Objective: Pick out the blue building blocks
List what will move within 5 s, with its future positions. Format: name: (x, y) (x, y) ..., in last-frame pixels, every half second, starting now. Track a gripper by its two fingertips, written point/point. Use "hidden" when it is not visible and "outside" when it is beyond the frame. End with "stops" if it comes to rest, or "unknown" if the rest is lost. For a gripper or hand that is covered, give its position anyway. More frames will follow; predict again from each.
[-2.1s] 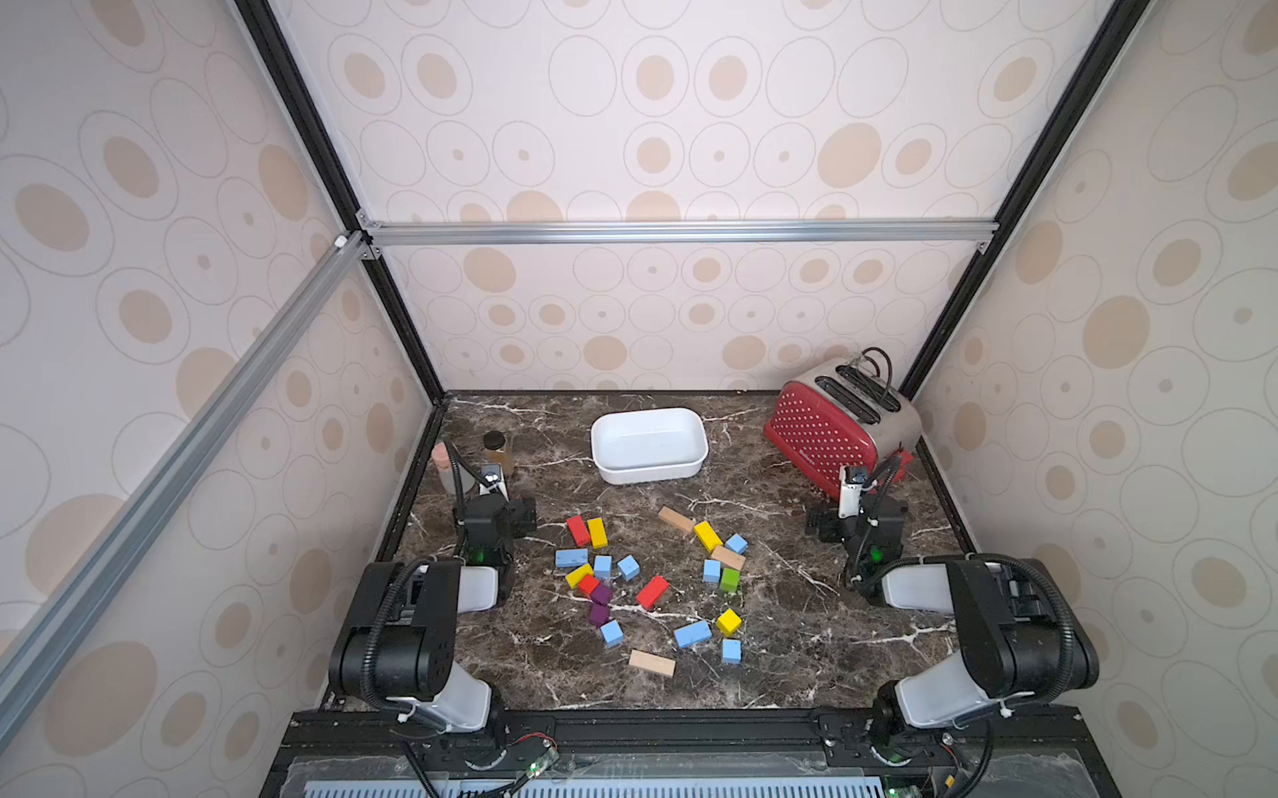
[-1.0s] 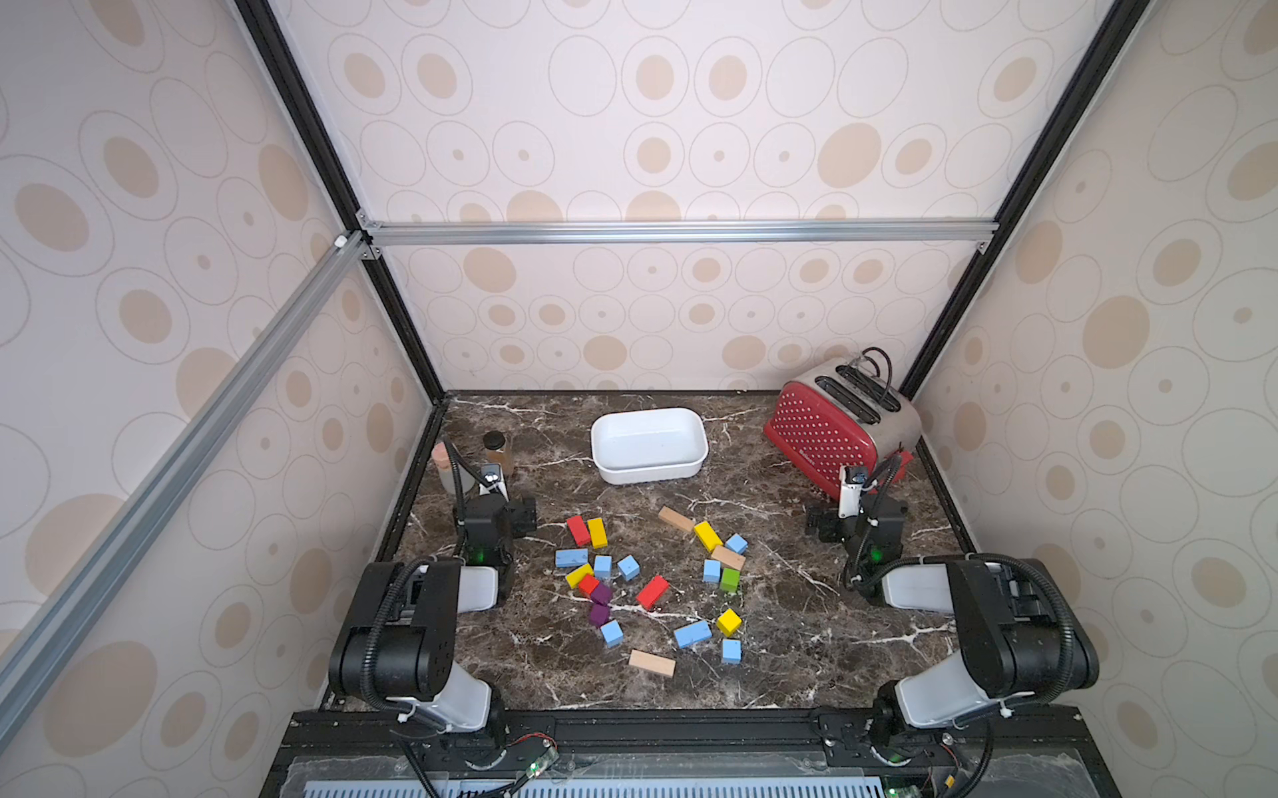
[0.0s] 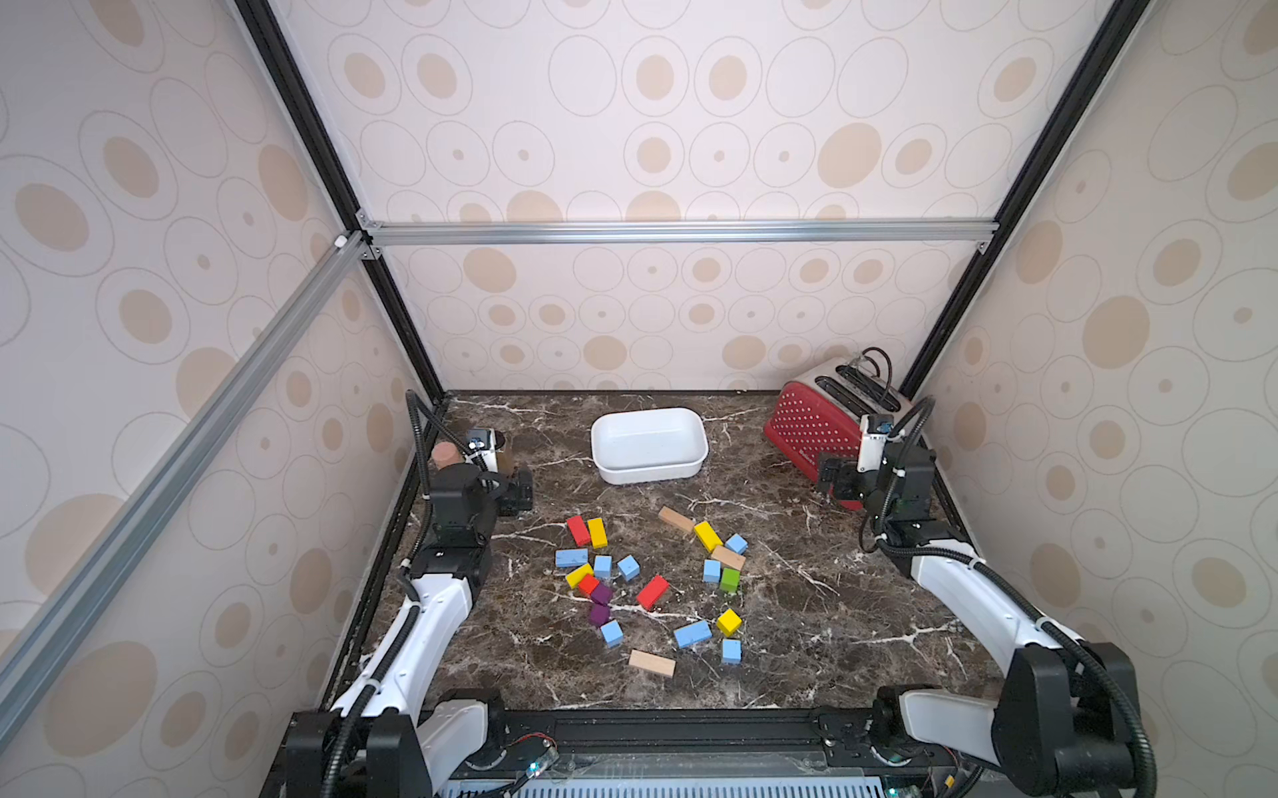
robot's left gripper: (470, 468)/(523, 466) (498, 480)/(549, 490) (533, 497)/(579, 515) (559, 514)/(601, 536) (578, 518)/(618, 541) (577, 517)/(618, 540) (576, 516)/(617, 539) (576, 516)/(617, 539) (575, 516)/(617, 539) (573, 518)/(615, 540) (563, 507)/(608, 527)
robot's right gripper: (819, 455)/(868, 455) (790, 476)/(839, 475) (754, 530)/(801, 523) (733, 546)/(775, 534) (727, 551)/(764, 539) (728, 543)/(762, 532) (728, 543)/(760, 534) (732, 545)/(758, 538) (735, 545)/(756, 541) (741, 547)/(754, 545) (735, 533)/(747, 531)

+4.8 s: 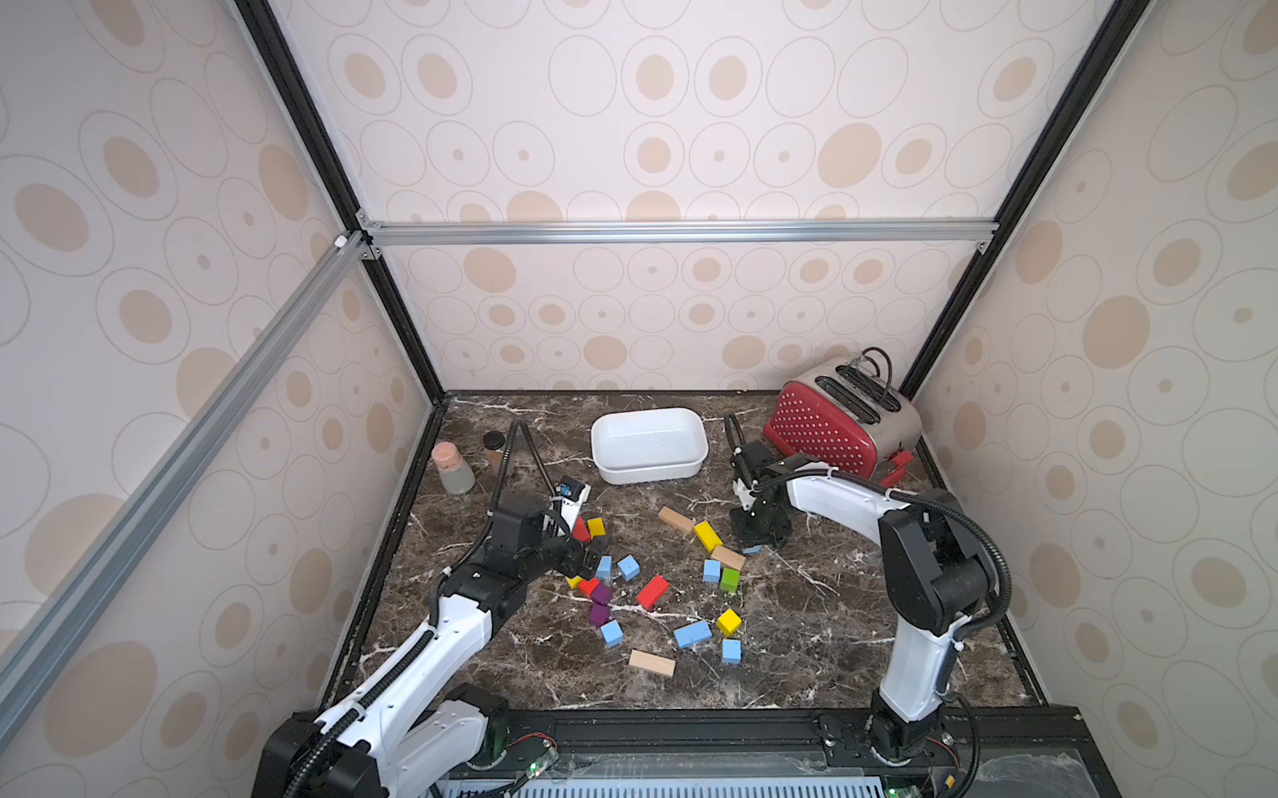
light blue cube: (753, 547) hidden hidden hidden hidden hidden hidden (687, 469) stops
robot's left gripper: (568, 517)/(611, 538) (550, 484)/(599, 503) (544, 463)/(592, 478) (547, 454)/(593, 467) (549, 466)/(595, 477) (548, 475)/(594, 485) (546, 477)/(592, 488) (542, 476)/(589, 487) (540, 473)/(587, 487) (550, 462)/(596, 485) (574, 484)/(615, 517)
robot's right gripper: (739, 544)/(752, 542) (721, 496)/(733, 493) (693, 446)/(705, 442) (677, 438)/(688, 434) (669, 449)/(680, 445) (672, 457)/(683, 453) (678, 469)/(689, 465) (670, 464)/(692, 457) (664, 439)/(703, 427) (689, 447)/(733, 433) (716, 512)/(765, 500)

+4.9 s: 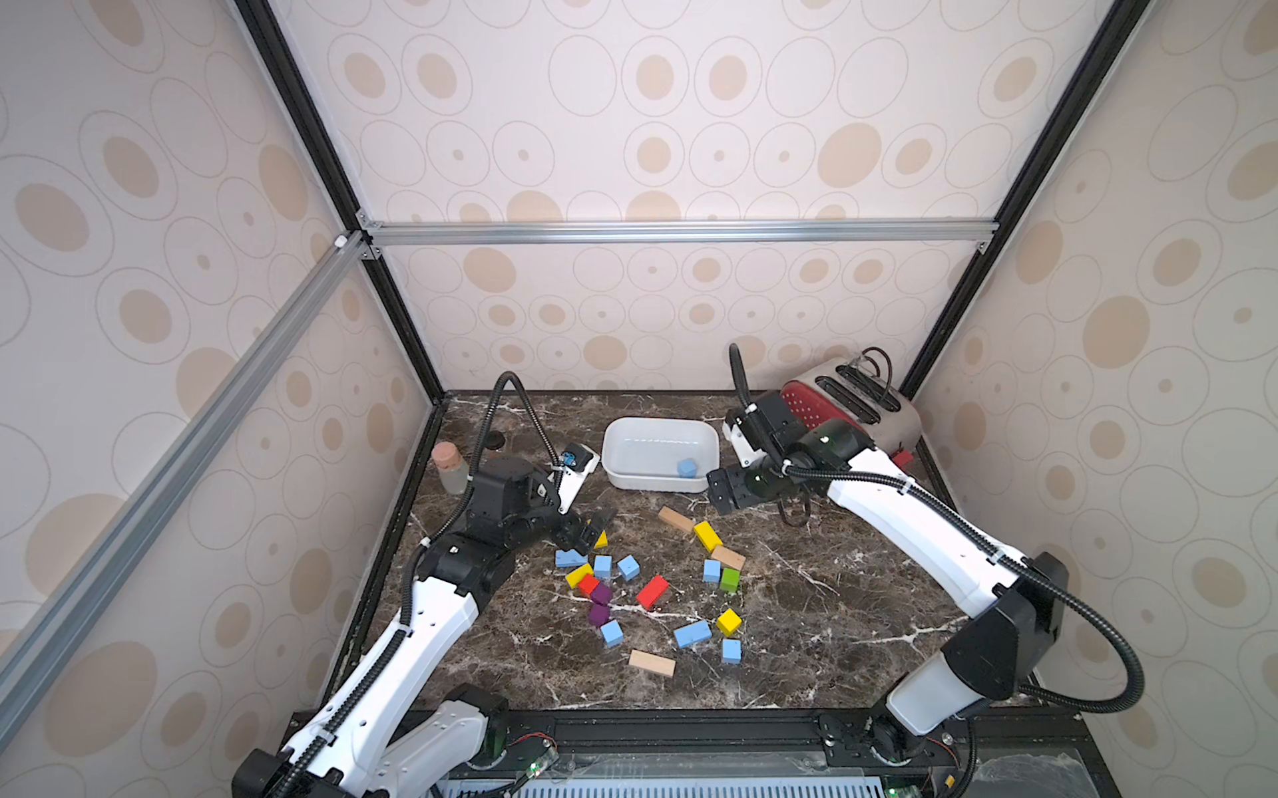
robot's left gripper: (573, 479)/(615, 511) (577, 509)/(615, 545) (575, 530)/(612, 569) (571, 541)/(608, 580) (569, 543)/(607, 581) (570, 544)/(607, 581) (570, 544)/(607, 582) (570, 544)/(607, 582) (570, 535)/(609, 571) (572, 493)/(613, 530) (573, 468)/(616, 502)
robot's right gripper: (710, 496)/(758, 483) (730, 568)/(782, 557) (729, 629)/(779, 613) (716, 649)/(764, 632) (717, 655)/(762, 640) (731, 655)/(764, 647) (736, 655)/(758, 650) (739, 655)/(754, 651) (728, 635)/(742, 631) (702, 565)/(717, 560) (690, 500)/(704, 496)

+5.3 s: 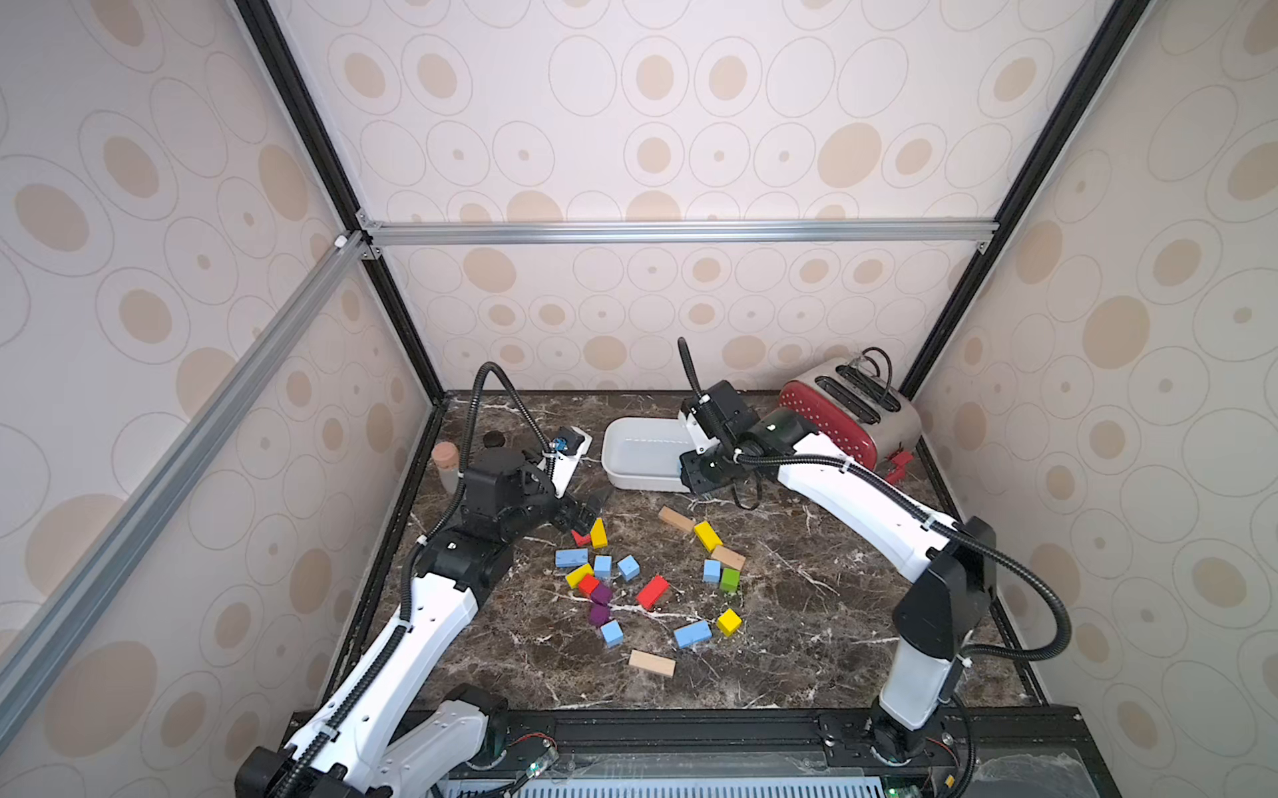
robot's left gripper: (567, 457)/(611, 488) (561, 458)/(606, 482) (563, 463)/(607, 484) (563, 466)/(607, 484) (560, 469)/(604, 487) (555, 471)/(600, 487) (550, 468)/(597, 484) (538, 458)/(588, 475) (567, 474)/(612, 504) (581, 494)/(623, 533) (600, 530)/(637, 571)
robot's right gripper: (684, 479)/(698, 475) (679, 460)/(691, 457) (675, 448)/(686, 446) (675, 452)/(686, 452) (673, 455)/(684, 455) (662, 454)/(683, 454) (655, 444)/(683, 443) (660, 422)/(699, 417) (684, 431)/(726, 419) (705, 495)/(751, 478) (721, 546)/(765, 531)

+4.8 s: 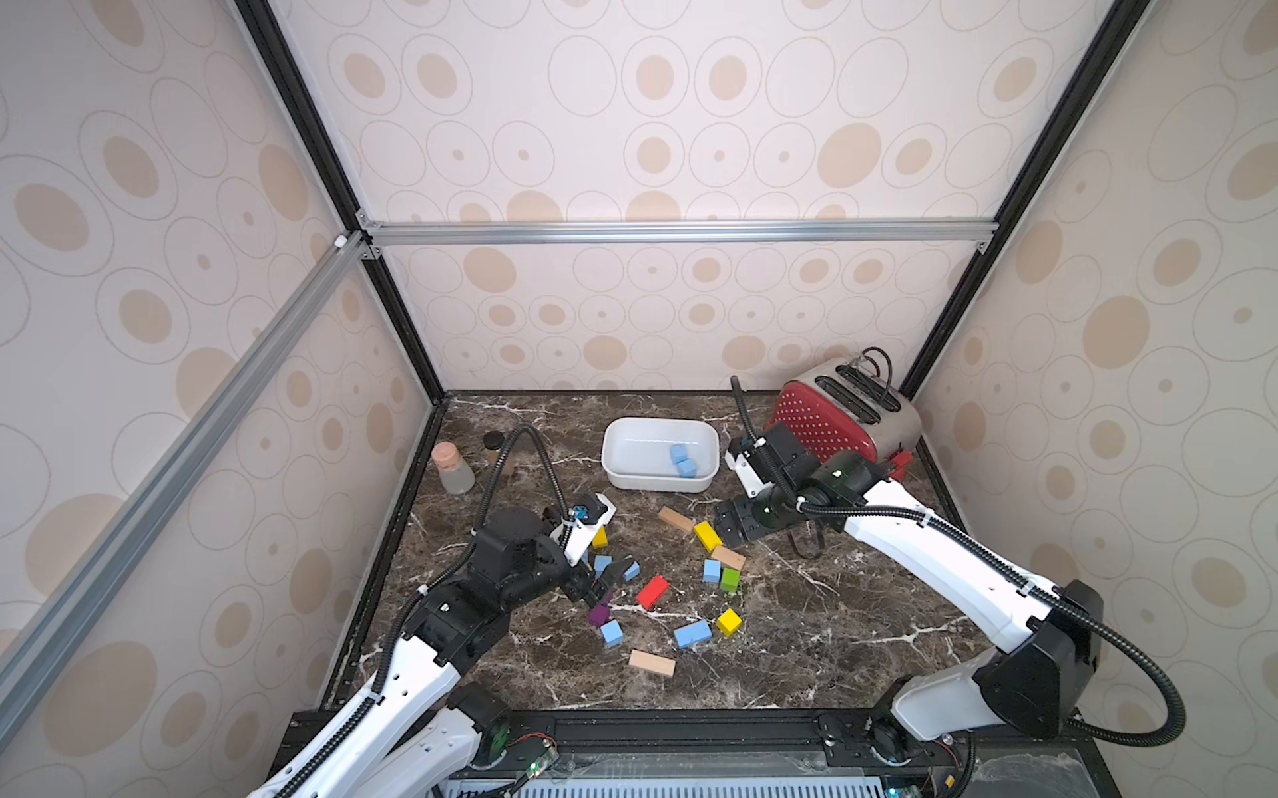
robot's left gripper: (594, 519)/(632, 560) (601, 539)/(637, 579) (600, 544)/(637, 582) (598, 547)/(636, 584) (598, 546)/(636, 583) (597, 546)/(635, 582) (594, 546)/(633, 581) (592, 545)/(631, 580) (591, 545)/(631, 580) (590, 545)/(630, 579) (589, 531)/(631, 564)
robot's right gripper: (716, 527)/(761, 510) (723, 562)/(764, 550) (708, 571)/(743, 563) (696, 571)/(728, 564) (692, 572)/(721, 566) (688, 577)/(717, 571) (691, 575)/(716, 570) (697, 573)/(719, 570) (698, 577)/(719, 574) (701, 574)/(714, 573) (694, 558)/(708, 556)

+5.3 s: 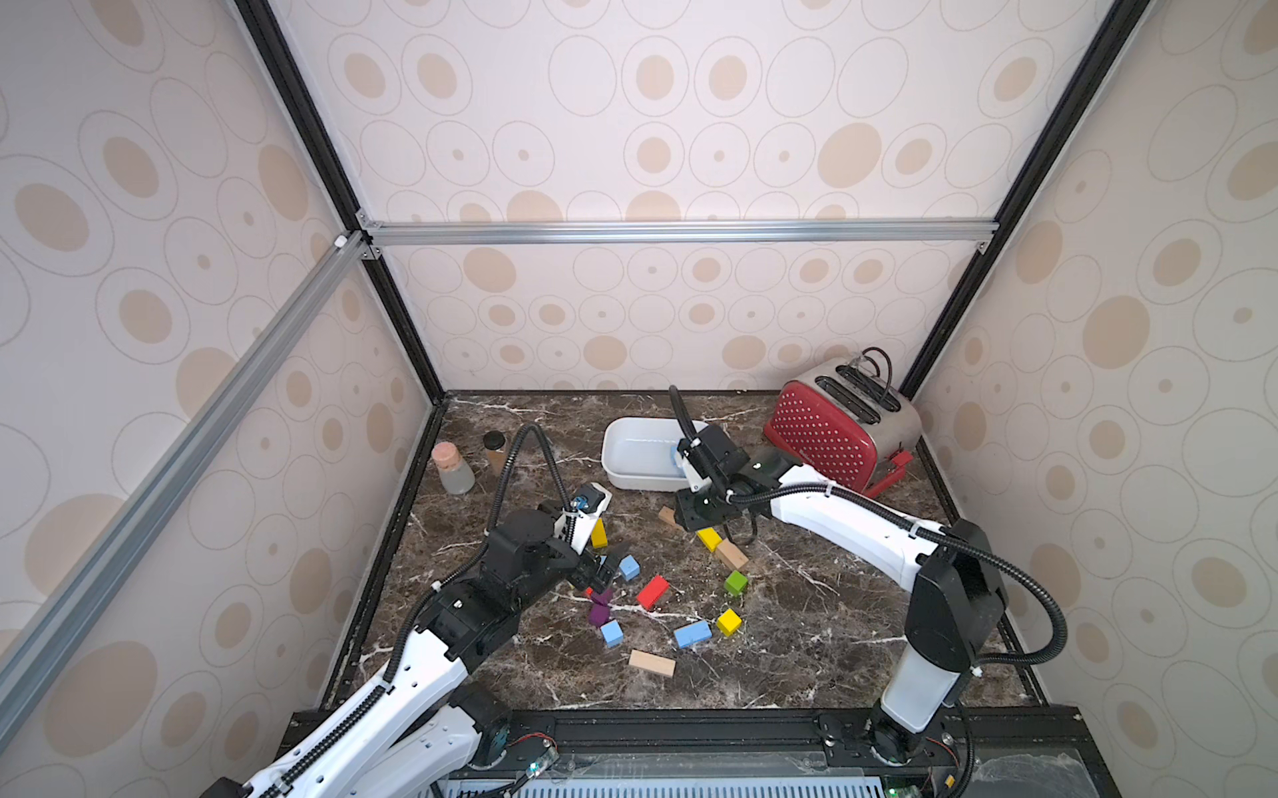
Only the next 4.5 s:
robot's left gripper: (585, 510)/(629, 543) (572, 475)/(620, 506) (573, 465)/(620, 493) (572, 469)/(618, 494) (582, 473)/(625, 496) (582, 474)/(625, 497) (580, 473)/(623, 497) (576, 474)/(620, 498) (575, 469)/(619, 495) (569, 460)/(614, 491)
robot's right gripper: (677, 520)/(690, 517) (642, 444)/(655, 440) (661, 429)/(673, 425) (675, 431)/(687, 426) (688, 443)/(699, 438) (688, 449)/(699, 444) (686, 455)/(698, 450) (678, 456)/(704, 447) (669, 445)/(708, 434) (674, 428)/(717, 416)

